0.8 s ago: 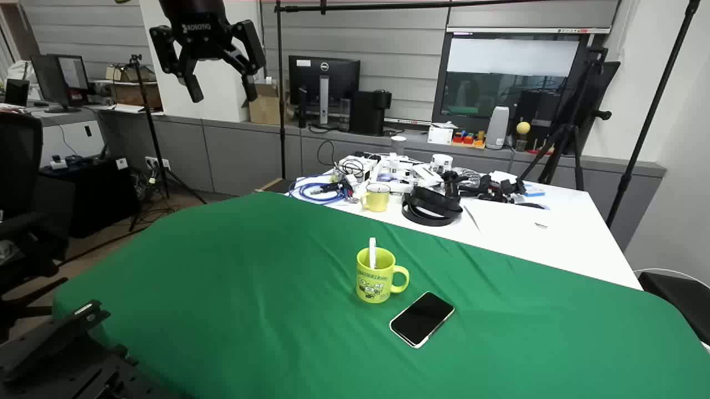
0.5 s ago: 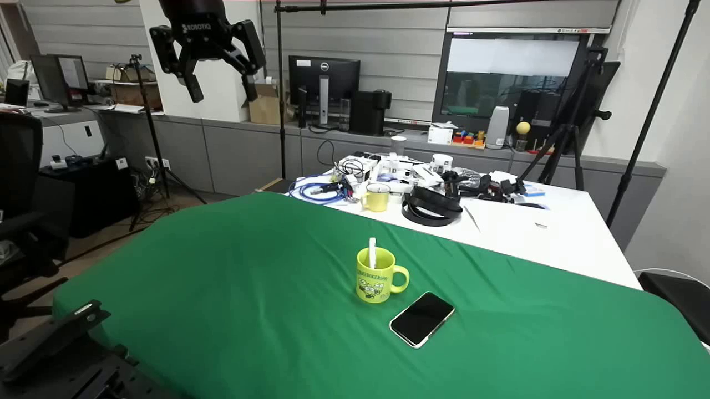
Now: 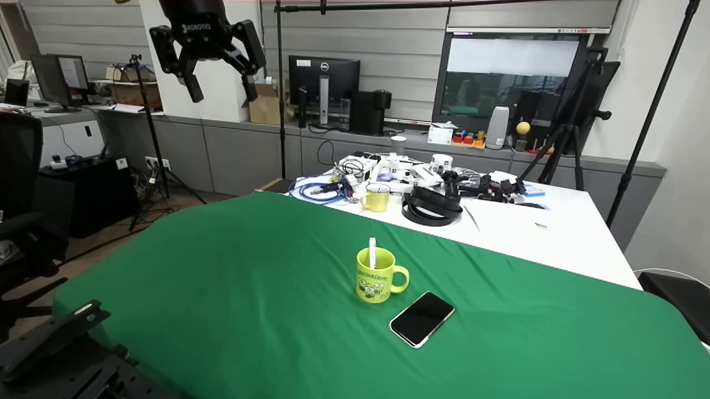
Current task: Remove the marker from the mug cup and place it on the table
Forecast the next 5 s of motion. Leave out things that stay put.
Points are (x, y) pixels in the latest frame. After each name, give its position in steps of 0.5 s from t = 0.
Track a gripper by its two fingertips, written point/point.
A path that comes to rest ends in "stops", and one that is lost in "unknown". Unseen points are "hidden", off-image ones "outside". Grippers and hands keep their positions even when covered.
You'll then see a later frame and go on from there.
black two-finger gripper: (199, 101)/(252, 99) (202, 103)/(256, 102) (253, 111)/(310, 115) (308, 119)/(367, 130) (337, 126)/(384, 140) (338, 126)/(385, 141) (350, 140)/(394, 150) (362, 154)/(403, 161) (370, 169)/(409, 172) (366, 183)/(404, 184) (361, 194)/(400, 196)

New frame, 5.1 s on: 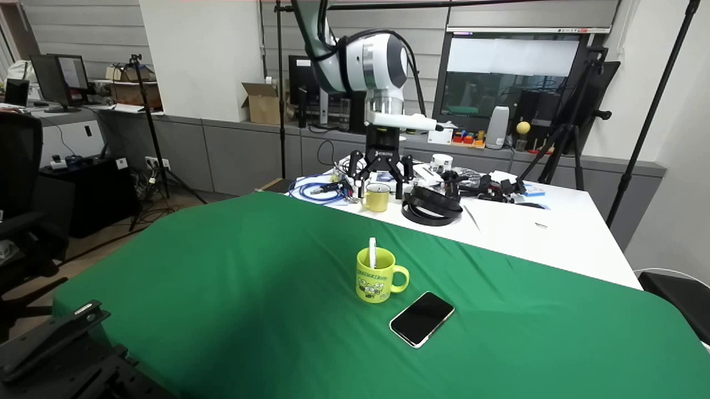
white marker with blue cap: (373, 266) (373, 266) (373, 266) (370, 266) (370, 264) (375, 240) (364, 215) (343, 234) (319, 261) (302, 281) (310, 279)
black two-finger gripper: (359, 197)/(399, 199) (349, 232)/(388, 235) (352, 243)/(383, 245) (362, 244)/(374, 245) (365, 242)/(374, 243) (370, 218)/(379, 218) (361, 193)/(370, 194) (340, 211)/(349, 213) (317, 236)/(326, 238) (299, 257)/(309, 259) (303, 261)/(313, 261)

